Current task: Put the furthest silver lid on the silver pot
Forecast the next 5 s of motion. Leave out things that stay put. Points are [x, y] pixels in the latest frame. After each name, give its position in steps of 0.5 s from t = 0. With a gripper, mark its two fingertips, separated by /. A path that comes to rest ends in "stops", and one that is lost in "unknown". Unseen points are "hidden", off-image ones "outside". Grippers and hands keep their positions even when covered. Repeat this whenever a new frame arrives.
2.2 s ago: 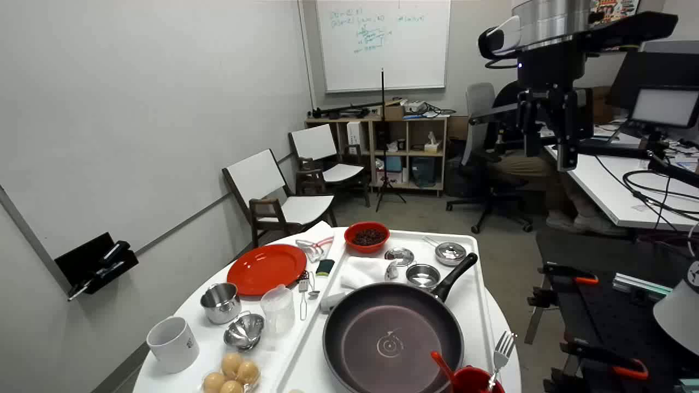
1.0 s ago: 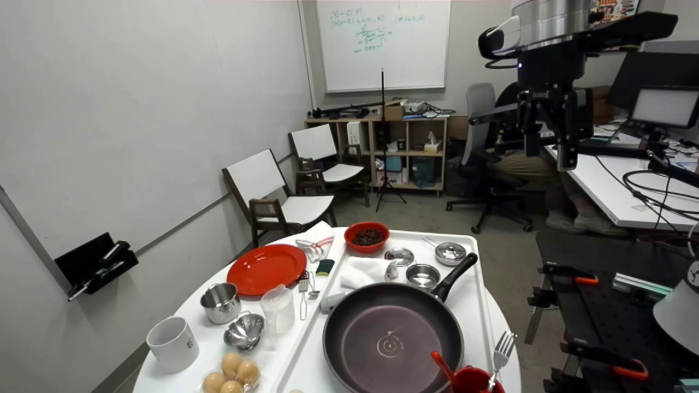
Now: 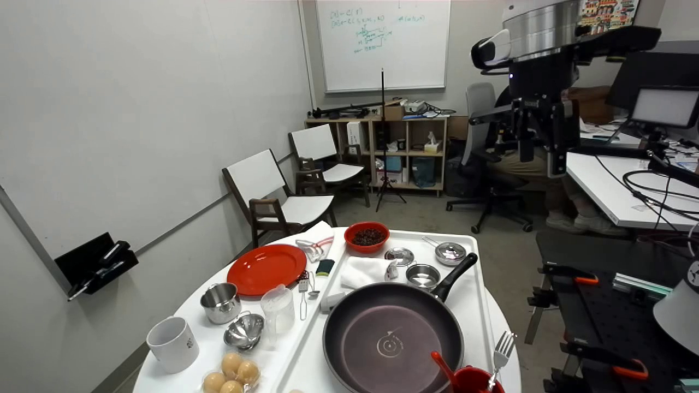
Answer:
gripper: [527, 163]/[554, 178] [495, 175]/[510, 195] [469, 176]/[473, 198] [454, 180]/[452, 199] [432, 191]/[426, 209] [409, 207]/[400, 224] [403, 216]/[394, 232] [406, 222]/[396, 237] stops

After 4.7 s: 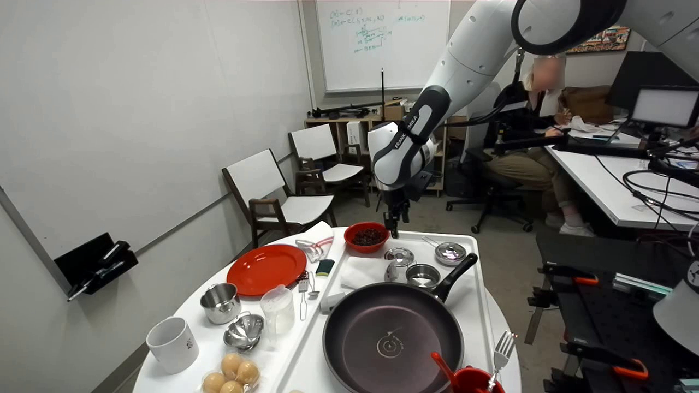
gripper: [407, 222]/[397, 237] [408, 227]/[398, 242] [409, 236]/[401, 252] [409, 241]/[403, 256] [405, 248]/[400, 262] [408, 251]/[403, 266] [409, 245]/[403, 260] [404, 243]/[399, 258] [401, 247]/[397, 258] [398, 250]/[397, 252] [398, 250]/[397, 252]

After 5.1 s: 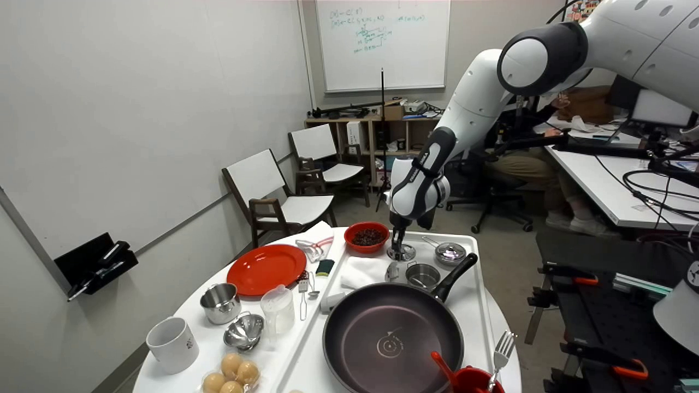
small silver lid: [401, 252] [401, 249] [405, 241] [413, 245] [420, 258] [426, 268] stops
gripper: [398, 250]/[397, 252] [398, 247]/[397, 248] [402, 239]/[401, 241] [410, 243]/[409, 245] [417, 258]/[417, 260] [422, 268]/[423, 271] [425, 268]/[426, 270] [425, 270]/[426, 272] stops

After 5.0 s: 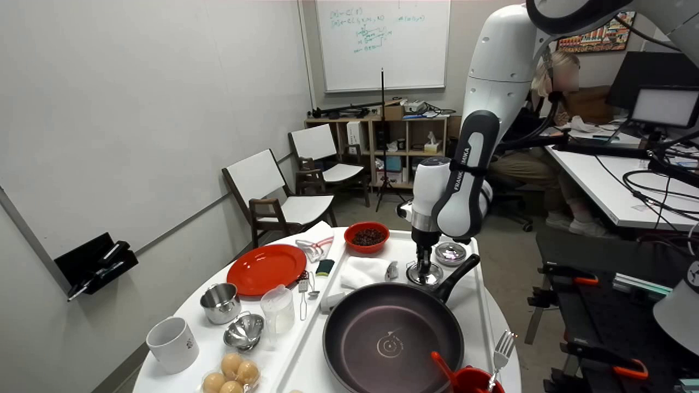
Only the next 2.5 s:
gripper: [420, 272]/[421, 274] [416, 271]/[417, 274] [414, 270]/[415, 277] [414, 265]/[417, 283] [414, 262]/[417, 283] [414, 251]/[417, 272]

